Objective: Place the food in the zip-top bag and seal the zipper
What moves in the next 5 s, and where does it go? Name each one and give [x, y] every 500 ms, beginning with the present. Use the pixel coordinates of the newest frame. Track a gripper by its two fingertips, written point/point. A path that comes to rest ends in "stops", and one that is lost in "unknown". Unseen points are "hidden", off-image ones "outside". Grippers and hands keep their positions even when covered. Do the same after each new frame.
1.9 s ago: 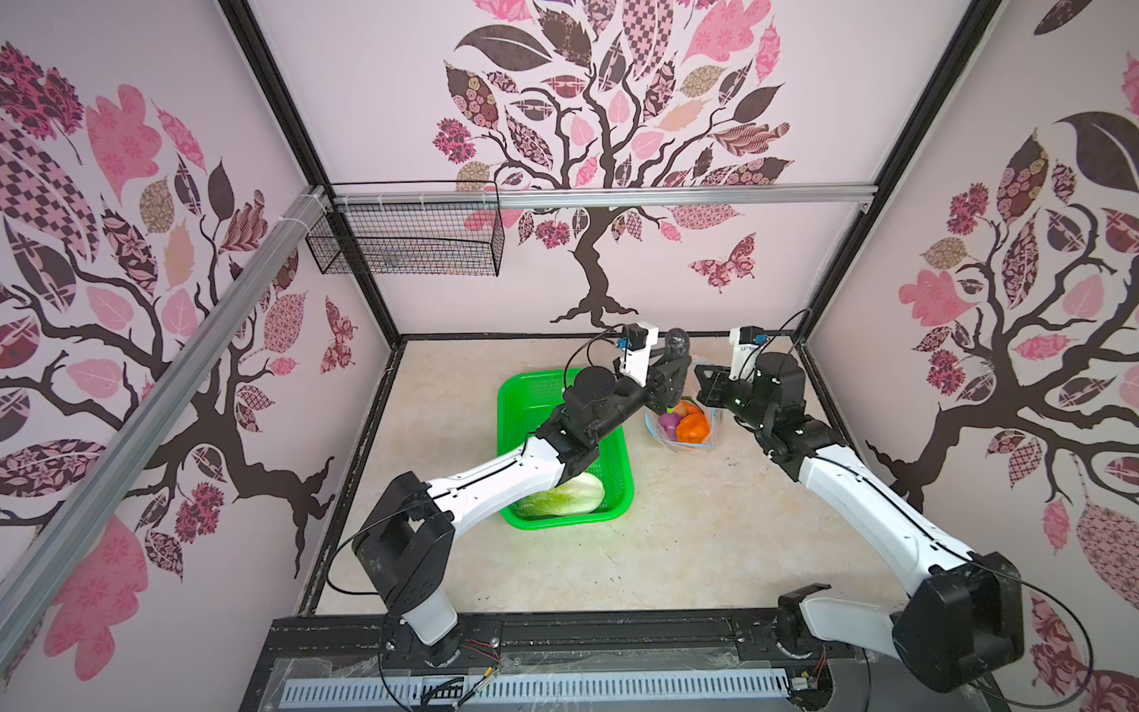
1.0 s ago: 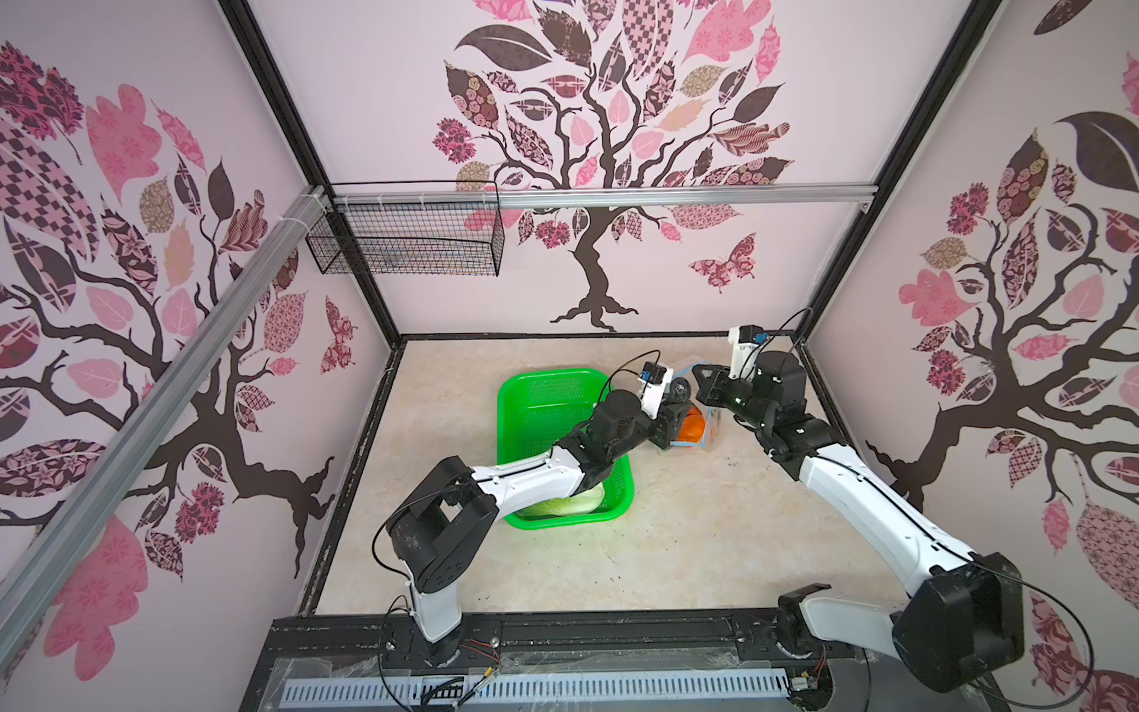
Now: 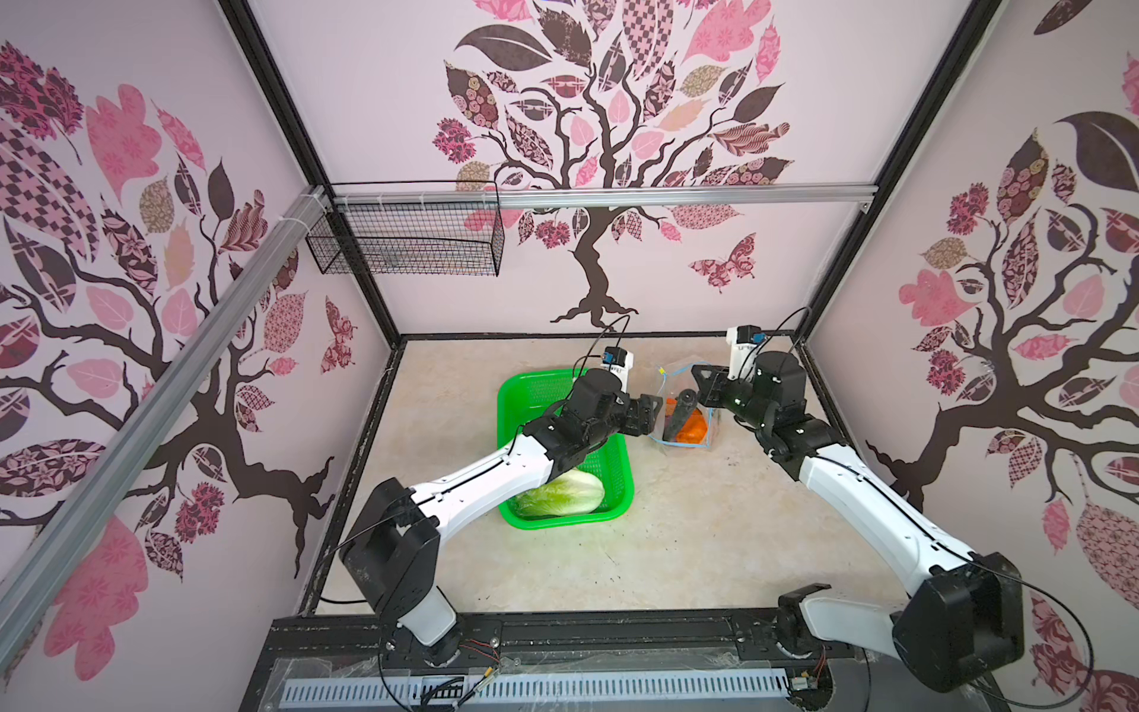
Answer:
green napa cabbage: [559, 490] [559, 490] [559, 490] [559, 490] [559, 490] [559, 490] [559, 490] [559, 490] [557, 473] [566, 463] [566, 463]
robot's left gripper: [631, 398]/[662, 403] [648, 412]/[649, 412] [653, 358]/[654, 358] [657, 366]/[658, 366] [653, 357]/[654, 357] [614, 368]/[655, 371] [540, 438]/[586, 436] [542, 501]/[586, 490] [541, 470]/[585, 463] [547, 409]/[591, 410] [537, 463]/[578, 445]

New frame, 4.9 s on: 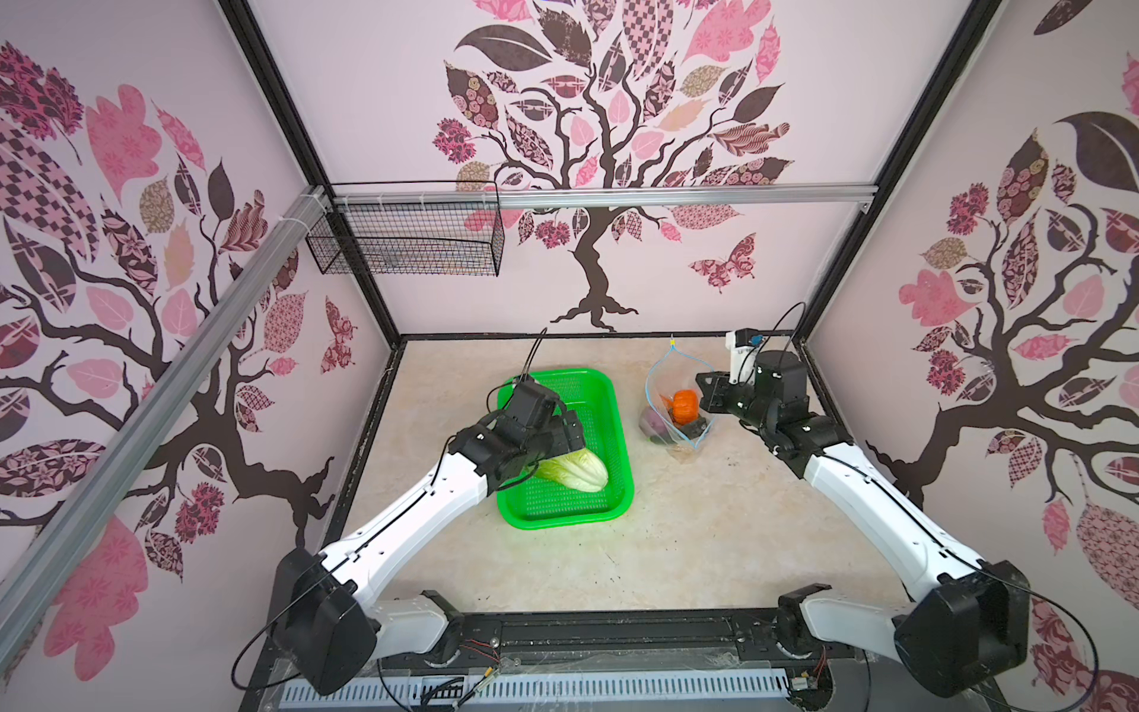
green napa cabbage: [566, 463] [566, 463] [568, 458] [569, 445] [558, 407] [587, 376] [643, 351] [655, 360] [668, 376] [675, 387] [666, 366]
robot's left gripper: [538, 442]/[582, 429] [550, 480]/[577, 446] [561, 479]/[583, 443] [572, 460]/[586, 441] [552, 425]/[566, 414] [558, 364]/[577, 360] [640, 357]/[658, 368] [660, 371]/[675, 382] [660, 377]/[677, 388] [665, 394]/[681, 405] [659, 374]/[678, 384]

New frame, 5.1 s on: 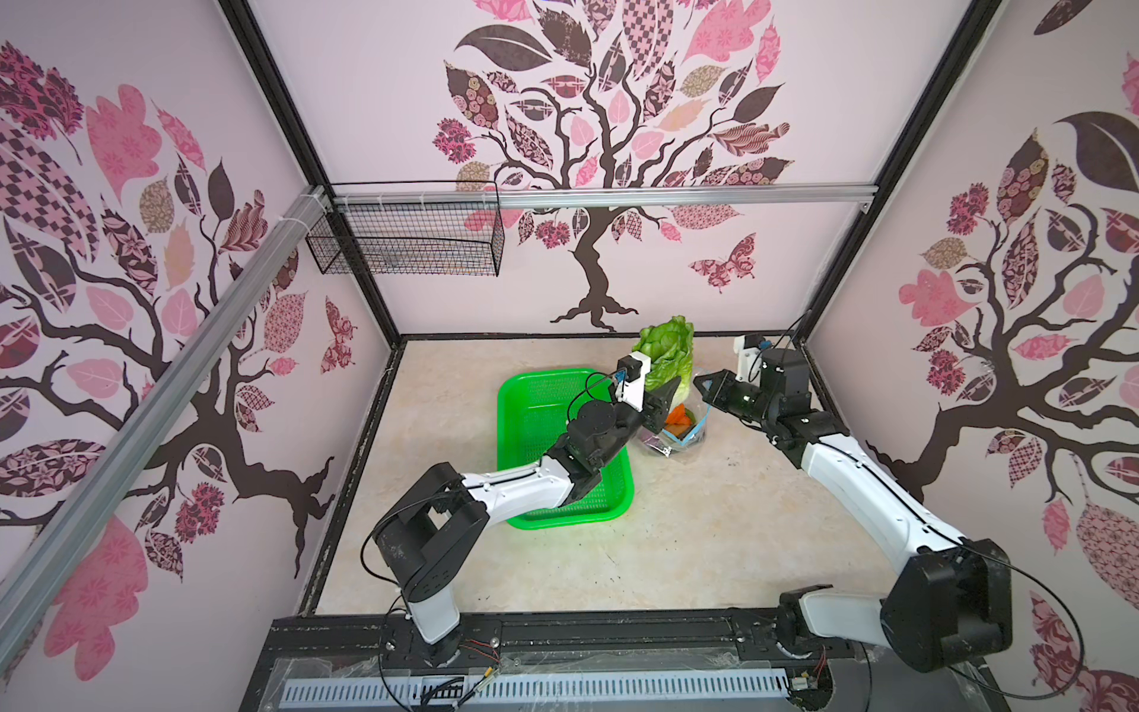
green napa cabbage: [664, 361] [667, 379] [675, 406] [685, 413] [685, 417] [683, 418] [681, 419] [679, 419] [673, 405] [666, 399] [663, 405]
round orange vegetable: [678, 418] [682, 422] hidden hidden [657, 404] [657, 404] [657, 404] [656, 404] hidden hidden hidden
robot's left gripper: [660, 369]/[678, 379] [662, 384]/[680, 393] [659, 406]/[689, 426] [666, 406]/[703, 431] [642, 415]/[673, 432] [631, 421]/[649, 423] [646, 423]/[659, 424] [646, 434]/[647, 434] [651, 400]/[652, 400] [639, 395]/[640, 395] [656, 414]/[657, 414]
robot's right gripper: [694, 379]/[694, 379] [693, 377]/[693, 377] [690, 399]/[690, 399] [702, 401]/[702, 401] [703, 408]/[703, 408] [702, 408]/[702, 408] [700, 408]/[700, 408] [699, 408]/[699, 408] [696, 379]/[696, 379] [687, 356]/[687, 356] [645, 367]/[645, 367]

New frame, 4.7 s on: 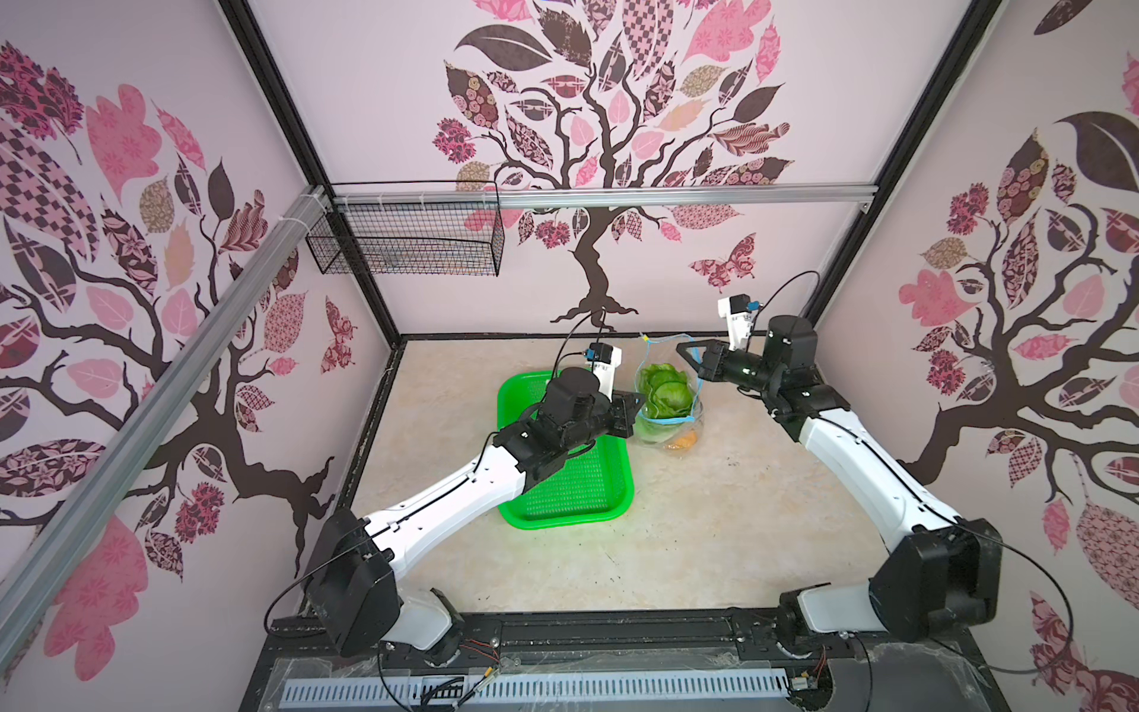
clear zip-top bag with blue zipper: [667, 395] [666, 402] [664, 408] [662, 415] stops
green napa cabbage: [664, 401] [663, 408] [661, 415] [660, 422] stops
robot's left gripper: [644, 400]/[645, 400] [641, 402]/[667, 407] [584, 358]/[608, 363] [606, 383]/[618, 390] [637, 381]/[637, 382] [631, 377]/[631, 378] [630, 382]/[630, 383] [629, 383]/[629, 384] [626, 385]/[626, 386] [624, 384]/[625, 384] [620, 377]/[621, 377]
robot's right gripper: [676, 348]/[676, 348] [646, 372]/[646, 372] [658, 376]/[658, 376] [661, 375]/[661, 375] [661, 375]/[661, 375] [662, 365]/[674, 363] [639, 369]/[654, 352] [629, 380]/[635, 369] [627, 385]/[630, 379] stops

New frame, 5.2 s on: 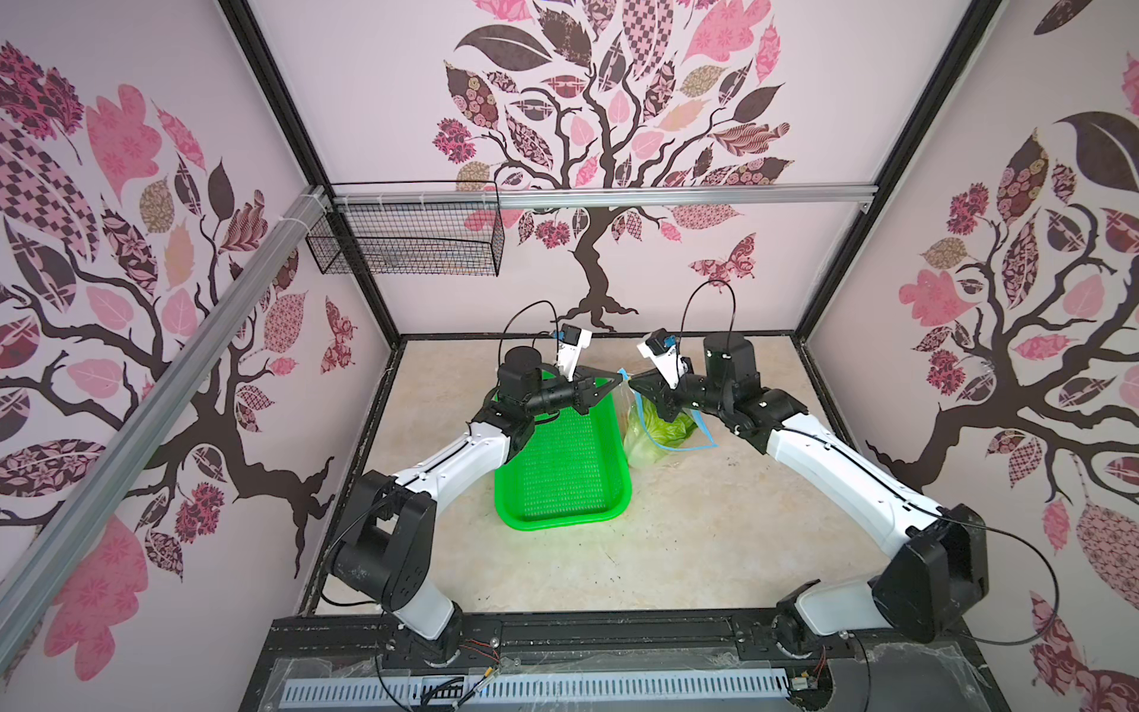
robot's left gripper: [620, 376]/[620, 376] [617, 369]/[625, 376] [621, 366]/[629, 373] [627, 371]/[627, 371] [629, 374]/[629, 375] [628, 371]/[628, 372] [629, 357]/[629, 358] [624, 351]/[625, 352] [620, 339]/[620, 340] stops
robot's right gripper: [631, 382]/[633, 380] [632, 380]/[633, 378] [631, 381]/[632, 379] [631, 382]/[632, 380] [633, 383]/[635, 381] [636, 383]/[637, 382] [647, 382]/[649, 380] [659, 392]/[661, 391] [675, 411]/[677, 410] [692, 434]/[694, 433] [699, 440]/[701, 439]

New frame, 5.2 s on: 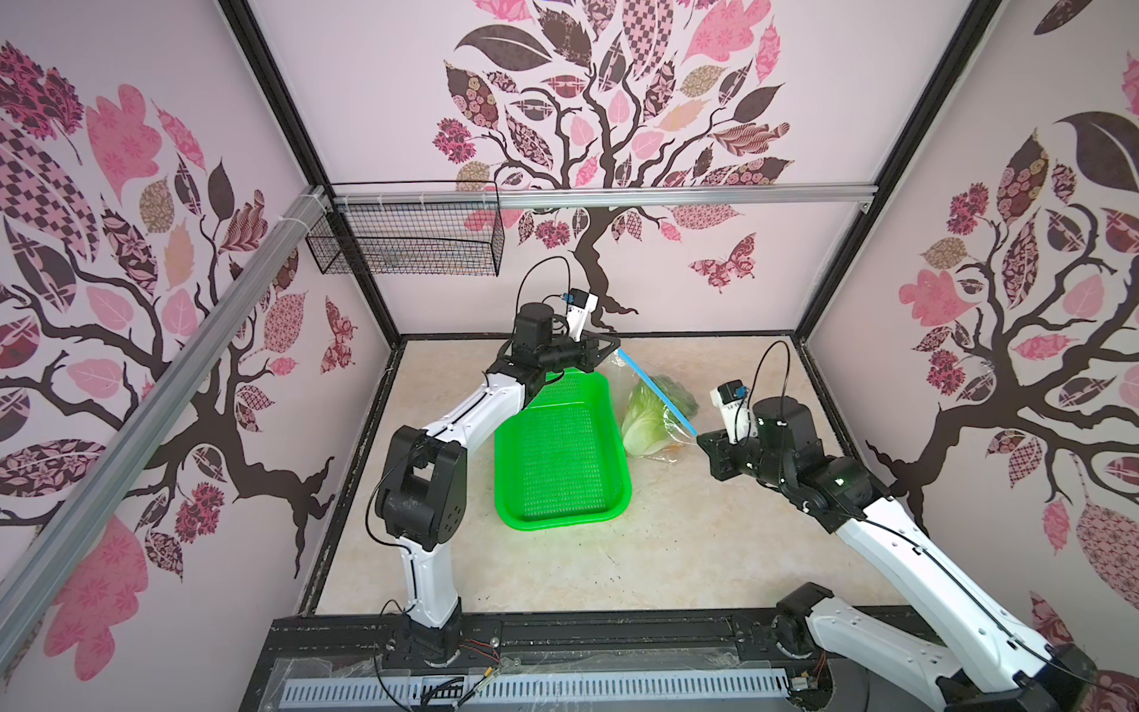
clear zip-top bag with blue zipper: [657, 411] [651, 397] [651, 397] [653, 396] [655, 395] [680, 398] [707, 391] [702, 396] [689, 403] stops
green napa cabbage: [657, 417] [650, 402] [648, 402] [648, 401] [648, 399] [671, 401] [698, 395] [692, 403] [679, 415] [671, 422] [671, 422]
robot's left gripper: [616, 340]/[617, 341] [616, 333]/[617, 333] [618, 338]/[619, 338] [574, 322]/[600, 323] [505, 307]/[540, 300] [515, 315]/[552, 312] [512, 314]/[549, 310] [500, 310]/[534, 299] [443, 353]/[471, 329] [409, 403]/[449, 380] [402, 435]/[444, 416]
robot's right gripper: [697, 439]/[699, 438] [669, 399]/[690, 390] [653, 384]/[659, 380] [647, 370]/[647, 370] [647, 363]/[647, 363] [706, 361]/[707, 361] [719, 349]/[719, 349] [652, 417]/[652, 417] [646, 422]/[666, 418] [750, 387]/[786, 403] [757, 424]/[796, 439]

